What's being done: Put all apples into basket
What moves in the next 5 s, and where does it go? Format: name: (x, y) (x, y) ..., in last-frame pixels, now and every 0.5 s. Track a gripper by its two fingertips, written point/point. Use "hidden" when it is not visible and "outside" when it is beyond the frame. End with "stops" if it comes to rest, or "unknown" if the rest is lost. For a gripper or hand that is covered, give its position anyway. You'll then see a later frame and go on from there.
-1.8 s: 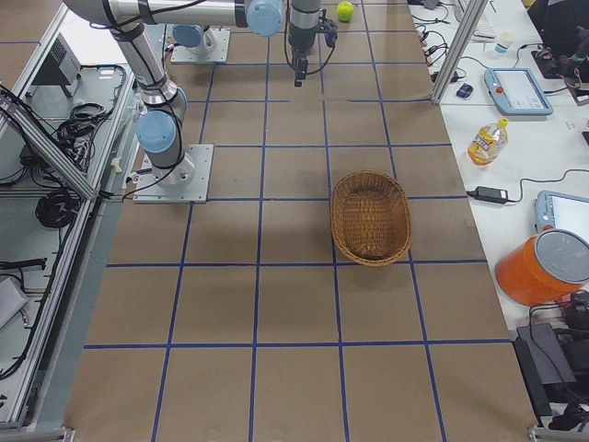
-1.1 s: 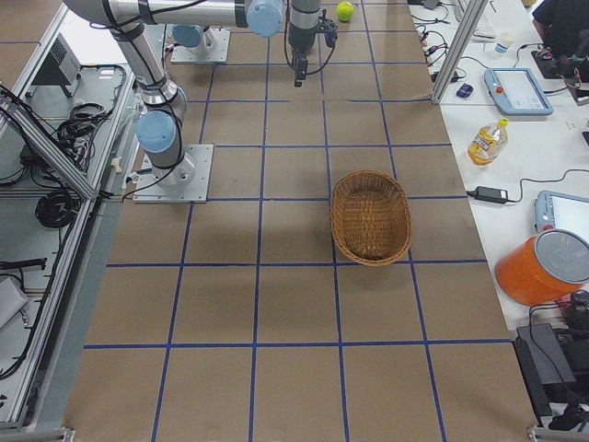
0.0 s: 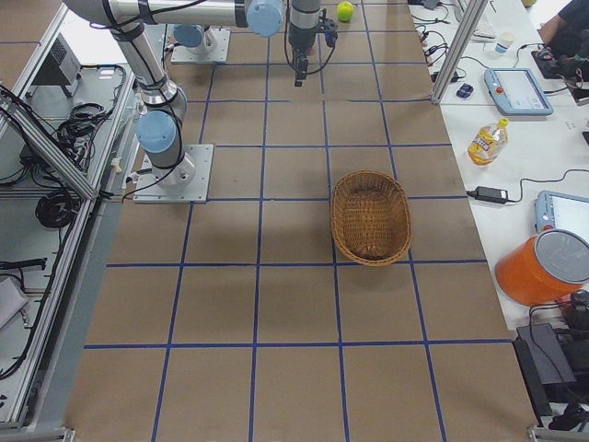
robot's left gripper: outside outside/(306, 11) (305, 16)/(305, 27) (305, 22)/(305, 34) (304, 31)/(305, 42) (305, 36)/(306, 47) (310, 33)/(311, 42) (325, 43)/(329, 50) (330, 70)/(337, 77) (326, 83)/(333, 92) (342, 53)/(347, 63)
robot's right gripper: (295, 68)/(298, 86) (296, 68)/(298, 86) (295, 68)/(298, 86) (295, 68)/(298, 86) (295, 68)/(298, 86) (296, 67)/(298, 86) (298, 67)/(301, 86) (300, 67)/(303, 85) (303, 70)/(305, 88) (306, 77)/(307, 96) (311, 90)/(312, 109)

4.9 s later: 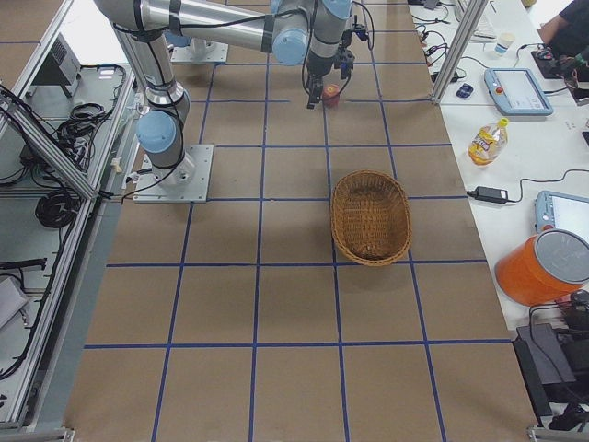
red apple: (330, 96) (330, 96) (330, 96) (330, 96) (330, 96) (330, 96) (333, 102) (342, 124) (351, 147) (361, 175) (373, 219)
dark purple apple: hidden hidden hidden hidden (294, 14) (296, 12) (300, 16) (311, 36) (321, 55) (328, 74) (326, 92)
robot's left gripper: (338, 65)/(344, 75) (335, 8)/(336, 19) outside outside (294, 3)/(288, 9) (298, 7)/(292, 13) (303, 2)/(300, 8) (312, 13)/(312, 19) (323, 41)/(326, 47) (326, 70)/(331, 76) (324, 81)/(330, 89)
robot's right gripper: (309, 89)/(310, 108) (326, 83)/(326, 102) (334, 76)/(332, 93) (334, 75)/(332, 90) (333, 80)/(330, 95) (331, 85)/(329, 100) (330, 89)/(328, 100) (339, 85)/(336, 97) (350, 114)/(349, 129) (360, 167)/(362, 184) (371, 211)/(376, 228)

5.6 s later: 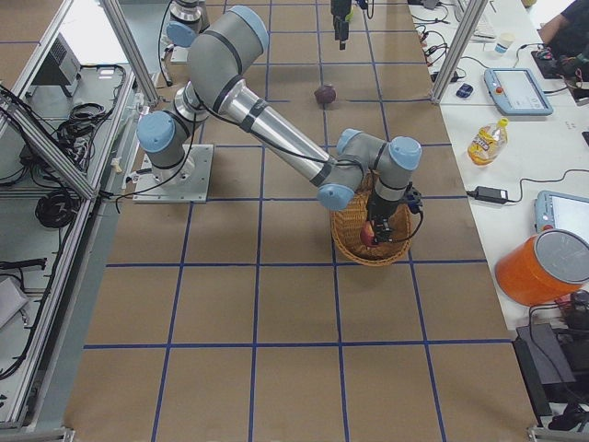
robot's left gripper: (338, 40)/(342, 50) outside outside outside outside/(347, 7) outside/(343, 8) (345, 2)/(344, 10) (345, 3)/(344, 12) (345, 5)/(343, 14) (346, 3)/(344, 11) (349, 6)/(349, 12)
robot's right gripper: (368, 226)/(374, 244) (366, 228)/(373, 248) (362, 216)/(370, 239) (356, 156)/(360, 177) (346, 99)/(351, 117) (340, 76)/(342, 92) (332, 77)/(333, 92) (330, 79)/(329, 94) (327, 82)/(325, 98) (326, 88)/(324, 102) (329, 88)/(328, 100)

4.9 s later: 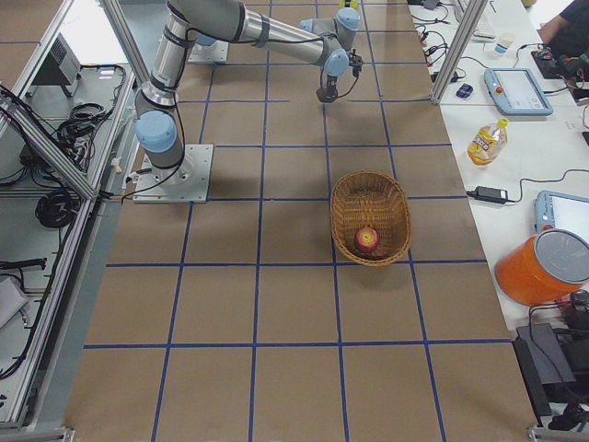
dark purple apple: (327, 93) (339, 128) (351, 164) (357, 187) (358, 199) (359, 212) (358, 217) stops
green apple: (349, 5) hidden hidden hidden hidden (333, 97) hidden hidden hidden (333, 97) (333, 97)
robot's left gripper: (347, 2)/(347, 9) (353, 30)/(355, 38) (343, 73)/(348, 82) (331, 83)/(334, 95) (338, 57)/(340, 72) (339, 2)/(339, 15) outside outside outside outside outside
robot's right gripper: (327, 88)/(326, 100) (339, 98)/(336, 111) (351, 149)/(352, 165) (359, 188)/(361, 205) (363, 200)/(366, 217) (360, 205)/(363, 223) (359, 200)/(363, 220) (354, 159)/(357, 178) (347, 105)/(346, 122) (344, 86)/(338, 102) (342, 82)/(335, 97)

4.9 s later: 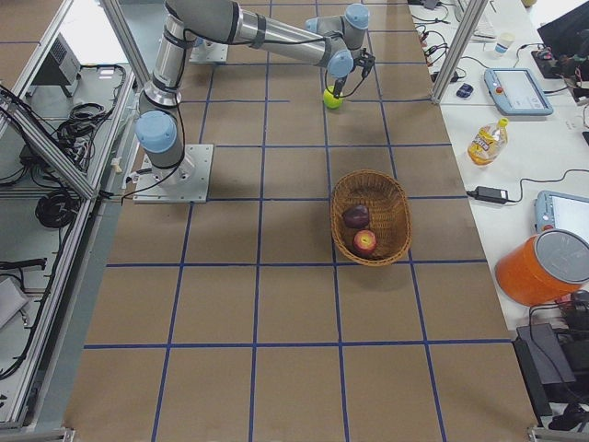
green apple: (333, 97) (333, 96) (333, 95) (335, 98) (342, 108) (349, 119) (353, 142) (357, 165) (360, 186) (358, 192) (359, 193)
robot's right gripper: (342, 82)/(336, 97) (340, 83)/(333, 99) (336, 88)/(331, 103) (335, 90)/(330, 104) (340, 90)/(335, 104) (350, 121)/(349, 138) (357, 162)/(360, 181) (357, 173)/(361, 192) (358, 178)/(362, 198) (355, 165)/(360, 187) (344, 112)/(348, 132)

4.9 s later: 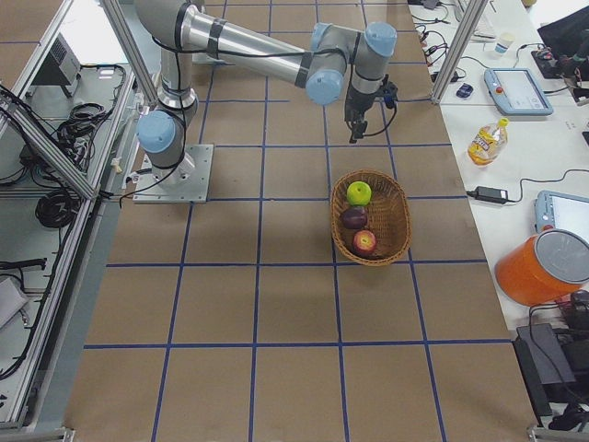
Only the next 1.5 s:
robot's right gripper: (348, 124)/(352, 144) (324, 81)/(327, 100) (317, 69)/(318, 88) (314, 64)/(315, 83)

